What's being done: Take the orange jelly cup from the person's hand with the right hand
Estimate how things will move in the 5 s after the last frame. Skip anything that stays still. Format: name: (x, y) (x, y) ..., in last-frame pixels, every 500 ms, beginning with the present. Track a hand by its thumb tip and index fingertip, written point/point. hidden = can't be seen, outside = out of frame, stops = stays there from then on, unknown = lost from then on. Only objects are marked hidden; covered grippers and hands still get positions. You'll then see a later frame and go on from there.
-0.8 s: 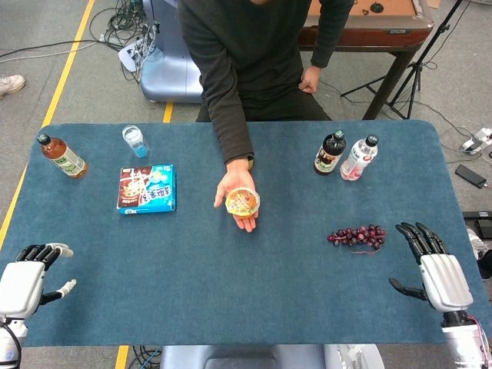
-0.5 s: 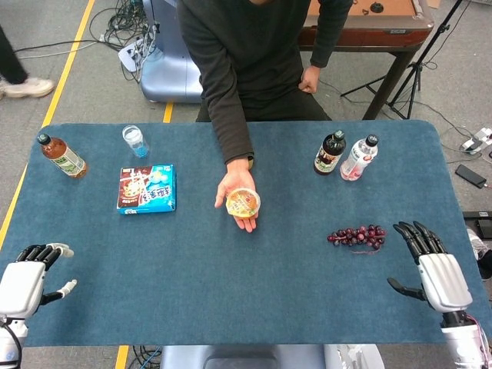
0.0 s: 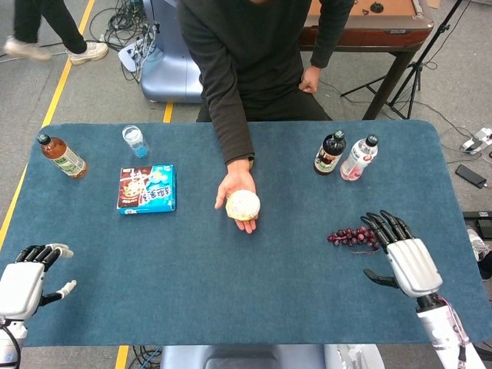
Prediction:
orange jelly cup: (243, 204) (243, 204) (244, 204) (244, 204) (243, 204) (242, 206) (244, 205) (273, 208) (294, 216) (295, 217) (294, 223)
left robot hand: (75, 282)/(72, 254) (75, 283)/(73, 256) (73, 286)/(71, 258) (70, 288)/(67, 261) (67, 290)/(64, 263) (67, 291)/(64, 264) (67, 291)/(64, 264) (69, 291)/(66, 263) (72, 291)/(70, 264) stops
right robot hand: (364, 271)/(361, 218) (316, 257)/(302, 206) (278, 242)/(258, 194) (260, 233)/(238, 187) (249, 229)/(228, 186) (241, 224)/(226, 191) (242, 221)/(228, 192) (271, 224)/(258, 195) (293, 231)/(279, 203) (294, 234)/(278, 194) (311, 226)/(300, 184)

